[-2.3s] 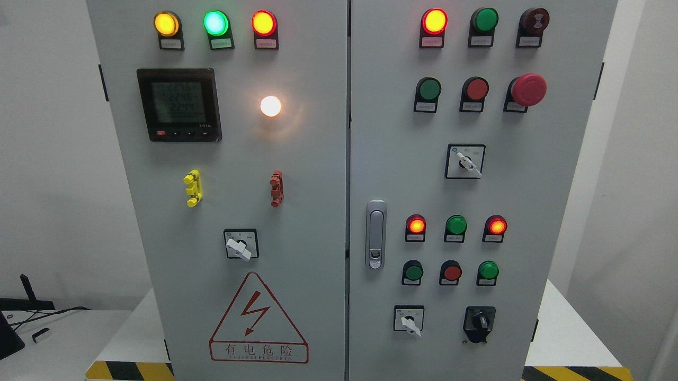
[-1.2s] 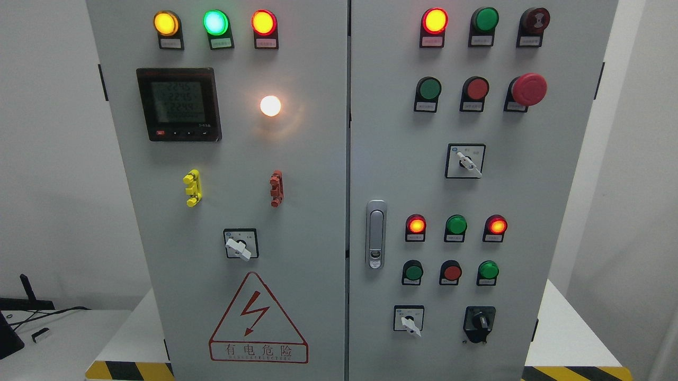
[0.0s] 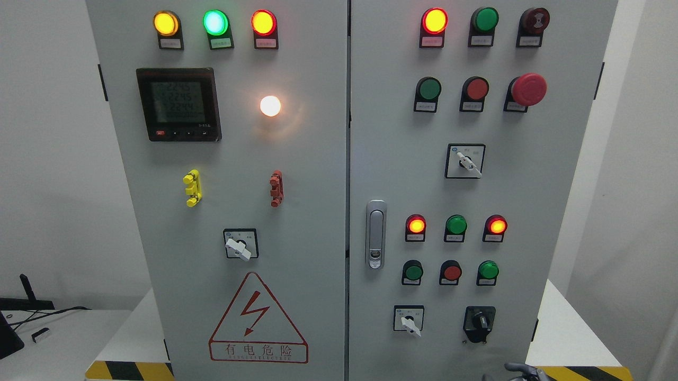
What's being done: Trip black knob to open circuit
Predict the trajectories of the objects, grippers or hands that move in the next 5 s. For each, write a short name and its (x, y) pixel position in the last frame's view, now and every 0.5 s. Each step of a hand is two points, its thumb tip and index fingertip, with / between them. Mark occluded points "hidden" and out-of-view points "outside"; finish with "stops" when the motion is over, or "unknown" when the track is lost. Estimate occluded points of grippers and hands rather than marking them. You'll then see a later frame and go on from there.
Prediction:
robot hand: (484, 377)/(506, 366) (479, 363)/(499, 354) (476, 350)/(493, 344) (478, 346)/(495, 340) (477, 343)/(495, 337) (473, 340)/(490, 334) (470, 339)/(488, 333) stops

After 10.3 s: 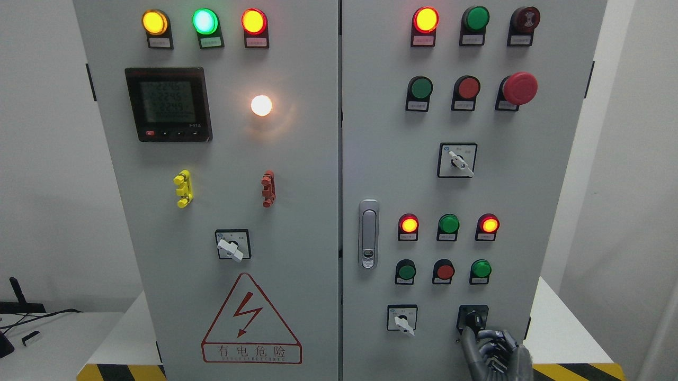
robot's right hand: (464, 346) (464, 346) (463, 345) (461, 345) (461, 343) (460, 343) (459, 343) (458, 343) (454, 343) stops

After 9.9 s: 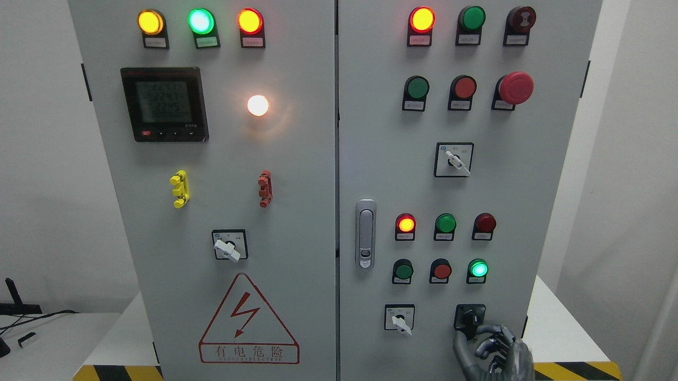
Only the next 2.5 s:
robot hand: (459, 332)/(478, 329) (462, 336)/(479, 331) (469, 341)/(484, 337) (473, 359)/(484, 354) (474, 380)/(481, 377) outside

